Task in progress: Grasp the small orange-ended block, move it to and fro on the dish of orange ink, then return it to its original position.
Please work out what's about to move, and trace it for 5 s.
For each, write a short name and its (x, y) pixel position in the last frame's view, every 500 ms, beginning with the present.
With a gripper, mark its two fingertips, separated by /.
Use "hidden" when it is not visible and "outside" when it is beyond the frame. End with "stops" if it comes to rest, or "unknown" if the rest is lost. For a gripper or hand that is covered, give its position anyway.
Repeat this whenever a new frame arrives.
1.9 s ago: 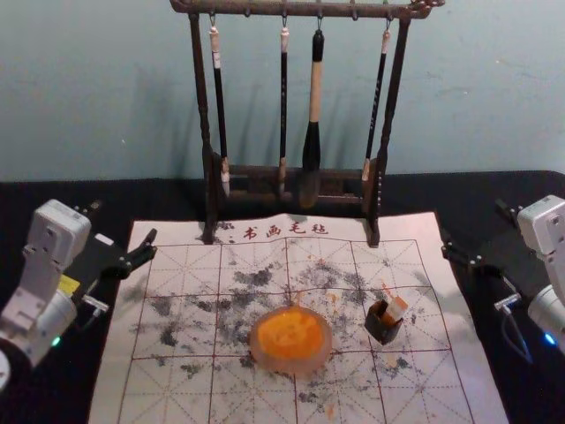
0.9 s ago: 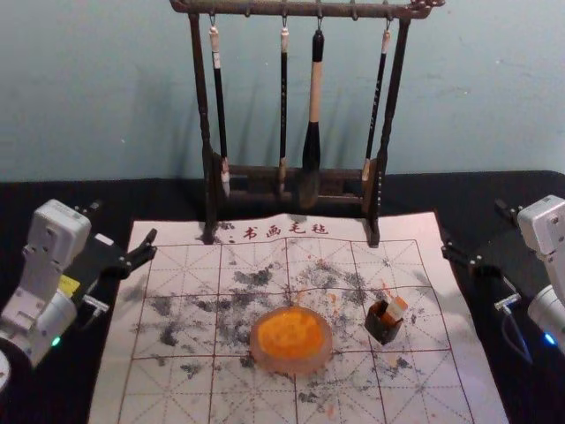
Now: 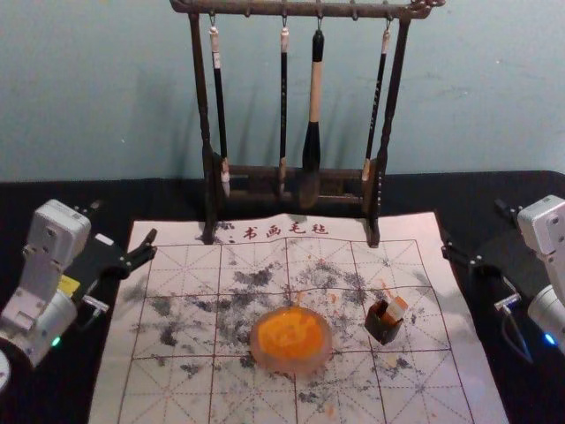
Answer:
robot's right gripper: (445, 230)/(496, 202) (449, 227)/(500, 200) (455, 229)/(506, 203) (444, 259)/(492, 230) (418, 286)/(462, 253) (403, 307)/(443, 274) (392, 319)/(430, 287) (387, 320)/(424, 288) stops

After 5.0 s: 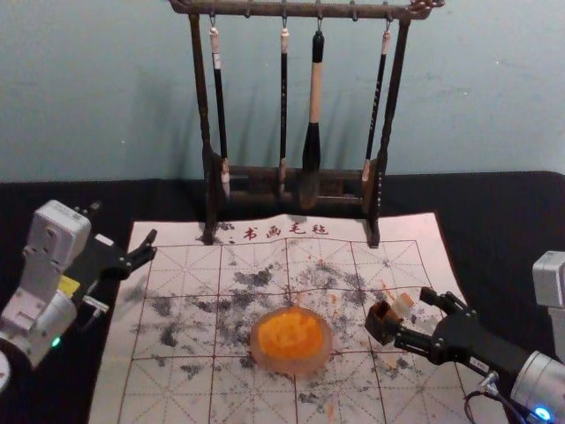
small orange-ended block: (395, 313) (395, 313) (395, 313) (395, 313) (394, 314) (393, 314) (392, 314) (396, 304) (395, 293) (392, 281) (356, 291)
robot's right gripper: (387, 318)/(422, 290) (386, 318)/(422, 290) (387, 317)/(422, 290) (393, 311)/(414, 294) (404, 306)/(409, 302) (405, 306)/(409, 303) (404, 306)/(407, 303) (409, 295)/(413, 292) (413, 281)/(417, 277) (407, 270)/(411, 267) (367, 280)/(370, 276)

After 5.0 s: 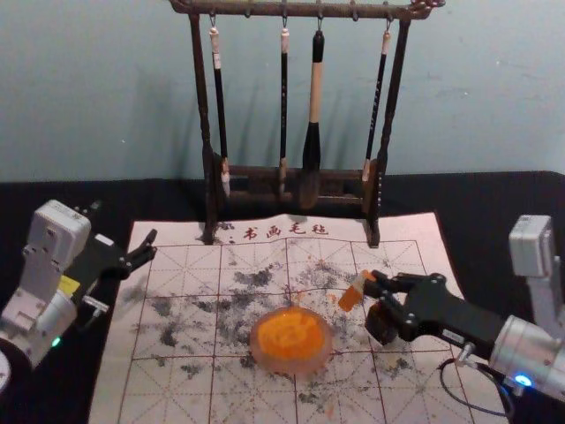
small orange-ended block: (356, 291) (328, 301) (313, 312) (301, 322) (299, 325) (298, 326) (293, 327) (289, 320) (294, 312) (302, 317) (306, 321)
robot's right gripper: (367, 280)/(370, 276) (338, 291)/(341, 286) (322, 300)/(325, 296) (309, 308)/(312, 304) (308, 310)/(310, 306) (308, 310)/(310, 305) (299, 312)/(301, 307) (295, 306)/(297, 301) (303, 295)/(306, 291) (313, 300)/(316, 295) (314, 308)/(317, 303)

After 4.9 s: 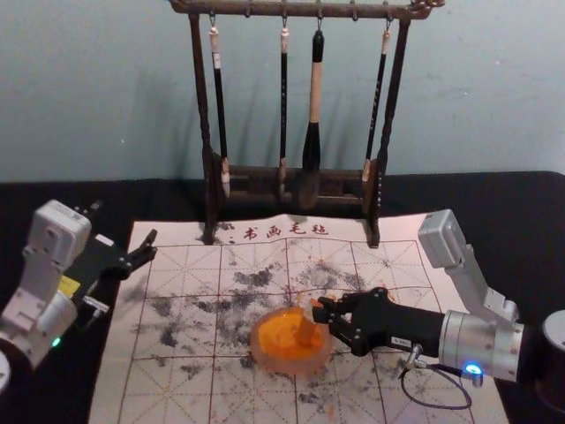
small orange-ended block: (308, 322) (299, 320) (289, 319) (283, 316) (292, 308) (305, 310) (310, 321) (297, 328) (288, 321) (295, 310) (305, 312)
robot's right gripper: (316, 307)/(319, 303) (304, 311)/(307, 307) (292, 310)/(295, 306) (290, 302)/(293, 298) (301, 292)/(304, 288) (315, 295)/(318, 291) (320, 307)/(323, 303) (305, 314)/(308, 310) (295, 307)/(298, 302) (305, 295)/(307, 291) (314, 296)/(317, 292)

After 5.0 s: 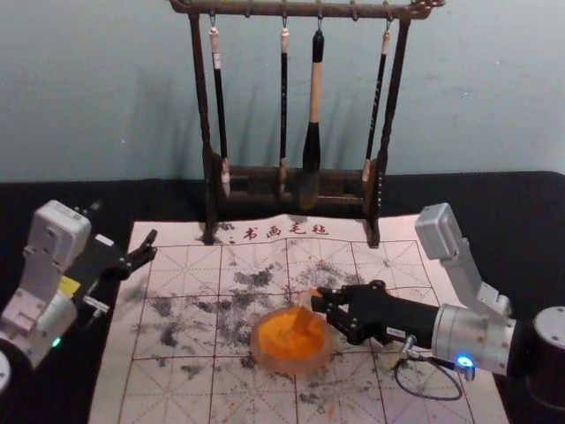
small orange-ended block: (305, 312) (309, 323) (294, 329) (291, 318) (299, 316) (305, 317) (295, 322) (294, 316) (300, 312) (317, 304) (343, 297)
robot's right gripper: (314, 296)/(317, 292) (319, 308)/(322, 304) (303, 313)/(306, 309) (298, 305)/(301, 301) (309, 295)/(312, 291) (316, 303)/(319, 299) (303, 308)/(306, 303) (303, 303)/(306, 298) (308, 299)/(311, 294) (325, 290)/(328, 286) (352, 284)/(355, 280)

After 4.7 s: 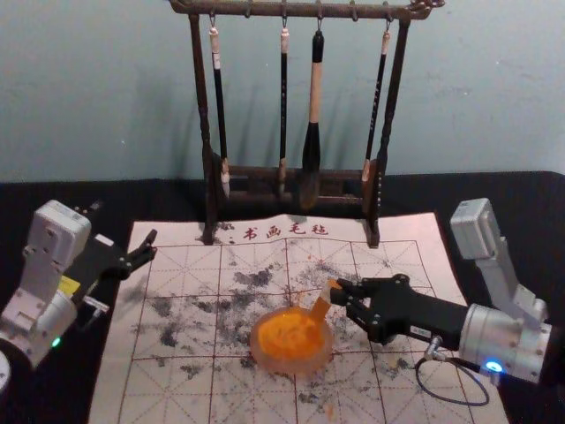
small orange-ended block: (324, 300) (356, 295) (382, 291) (393, 297) (394, 307) (391, 314) stops
robot's right gripper: (334, 288)/(337, 284) (367, 282)/(371, 278) (396, 278)/(400, 274) (408, 284)/(412, 280) (404, 295)/(408, 291) (401, 304)/(404, 301) (398, 308)/(401, 304) (397, 308)/(401, 305) (397, 308)/(401, 304) (387, 314)/(405, 297) (380, 321)/(413, 291)

